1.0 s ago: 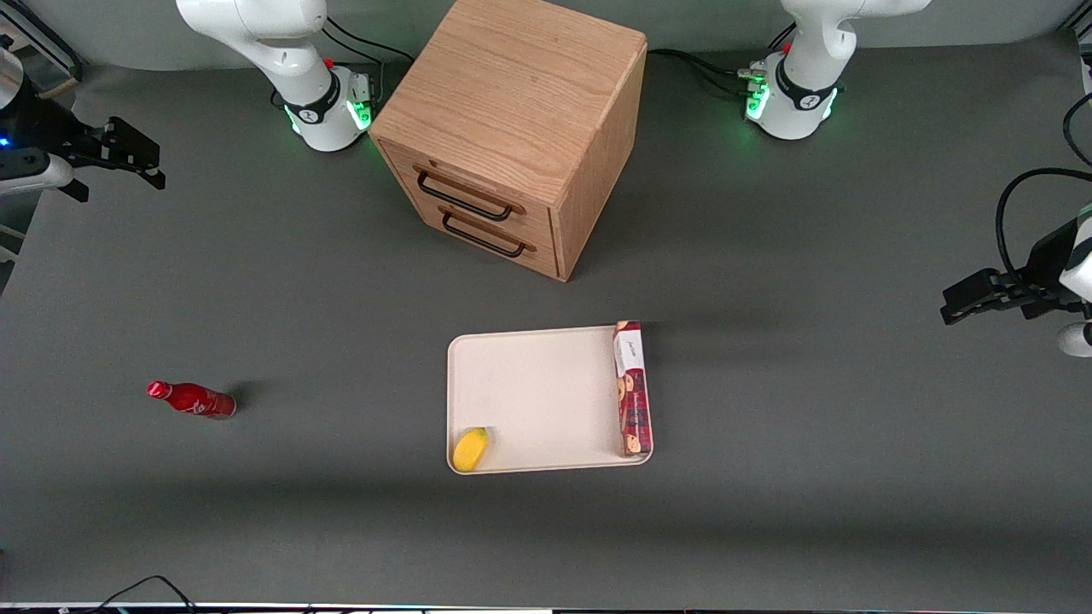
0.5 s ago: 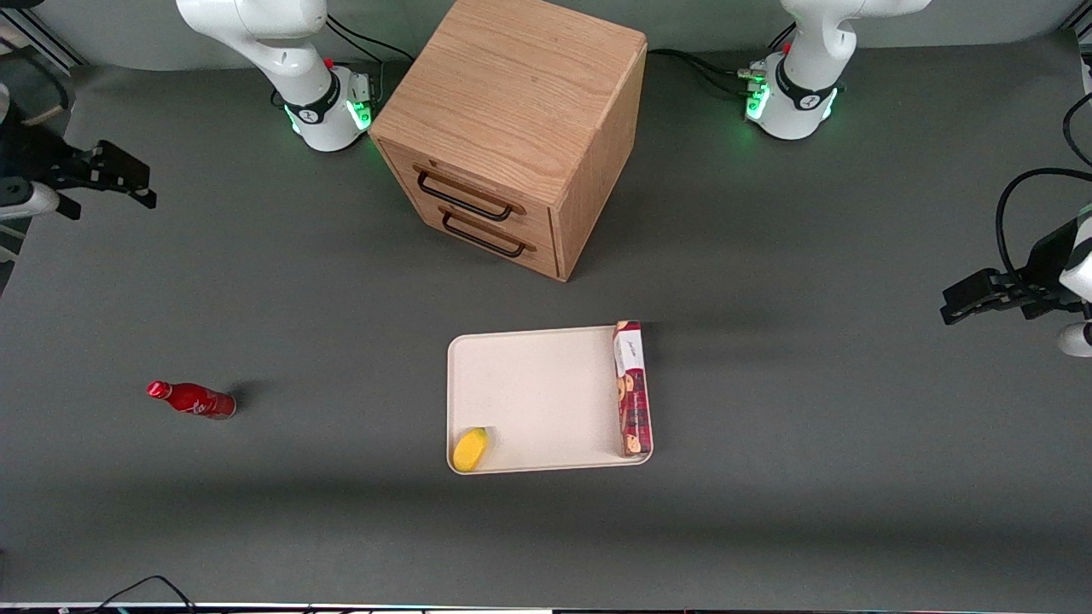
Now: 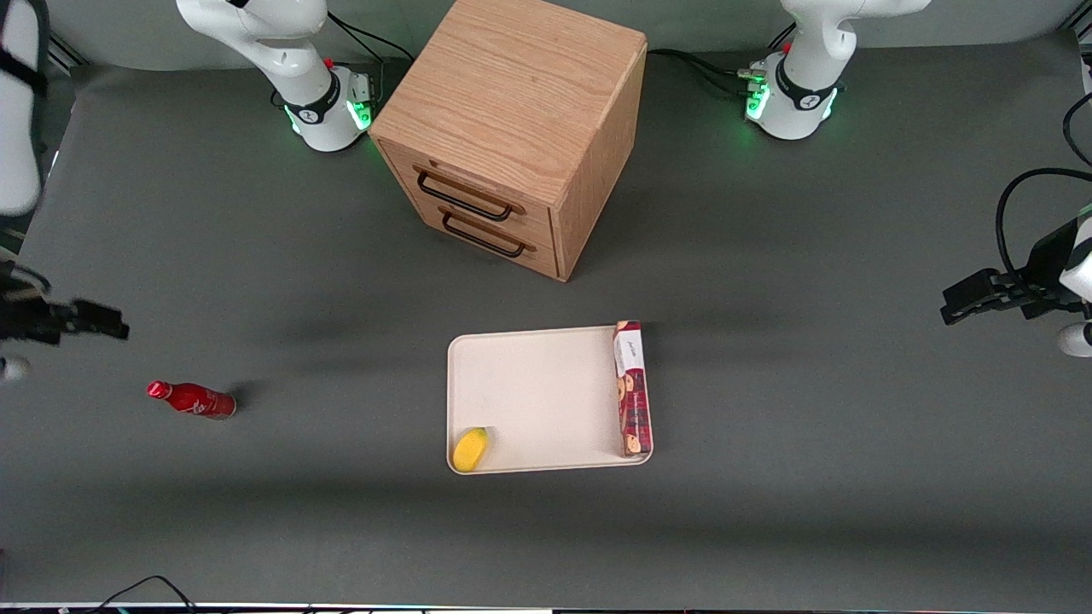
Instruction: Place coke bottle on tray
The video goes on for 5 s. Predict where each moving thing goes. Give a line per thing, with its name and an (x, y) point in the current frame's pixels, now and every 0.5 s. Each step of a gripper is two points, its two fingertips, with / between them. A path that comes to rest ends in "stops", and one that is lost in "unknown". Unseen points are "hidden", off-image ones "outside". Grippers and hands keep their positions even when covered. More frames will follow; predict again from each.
red coke bottle: (194, 399) (194, 399) (194, 399) (189, 397) (170, 380) (215, 323) (388, 325) (450, 359) (467, 368) stops
gripper: (62, 335)/(124, 330) (130, 402)/(183, 399) (145, 394)/(194, 393) (163, 395)/(180, 393) (125, 374)/(145, 371) (169, 307)/(192, 302) (374, 311)/(395, 313) (443, 355)/(460, 359) (438, 356)/(470, 364) (309, 272)/(377, 279) (104, 227)/(176, 223)

